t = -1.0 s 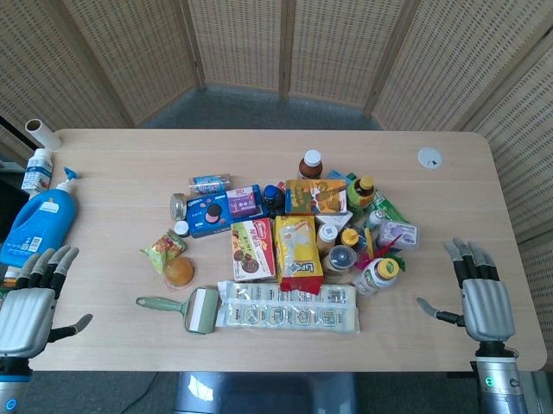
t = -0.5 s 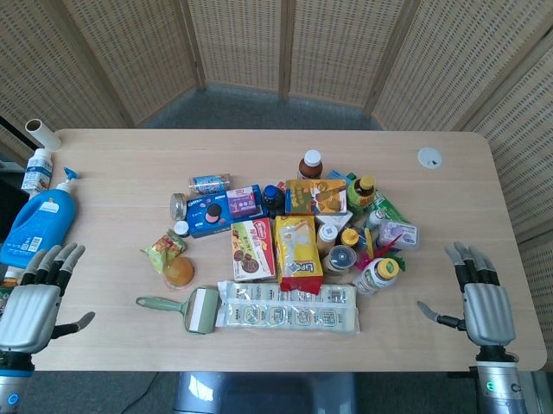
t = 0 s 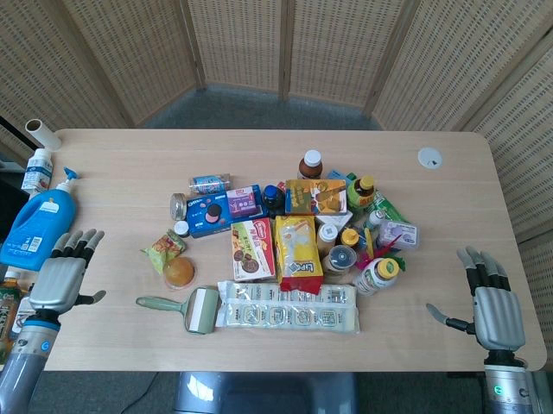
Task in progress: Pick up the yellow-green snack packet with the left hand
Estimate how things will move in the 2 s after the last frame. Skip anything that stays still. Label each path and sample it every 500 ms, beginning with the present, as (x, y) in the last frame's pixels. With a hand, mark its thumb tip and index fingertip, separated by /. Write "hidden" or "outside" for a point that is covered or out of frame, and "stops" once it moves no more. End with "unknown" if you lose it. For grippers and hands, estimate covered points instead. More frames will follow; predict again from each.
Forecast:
yellow-green snack packet: (164, 250) (165, 250) (166, 249) (160, 246) (131, 229)
left hand: (105, 292)/(103, 232) (134, 276)/(135, 225) (160, 268)/(164, 231) (156, 262)/(157, 232) (130, 248)/(126, 215)
right hand: (428, 304)/(459, 250) (436, 307)/(470, 255) (442, 308)/(477, 257) (438, 307)/(473, 255) (429, 310)/(461, 258)

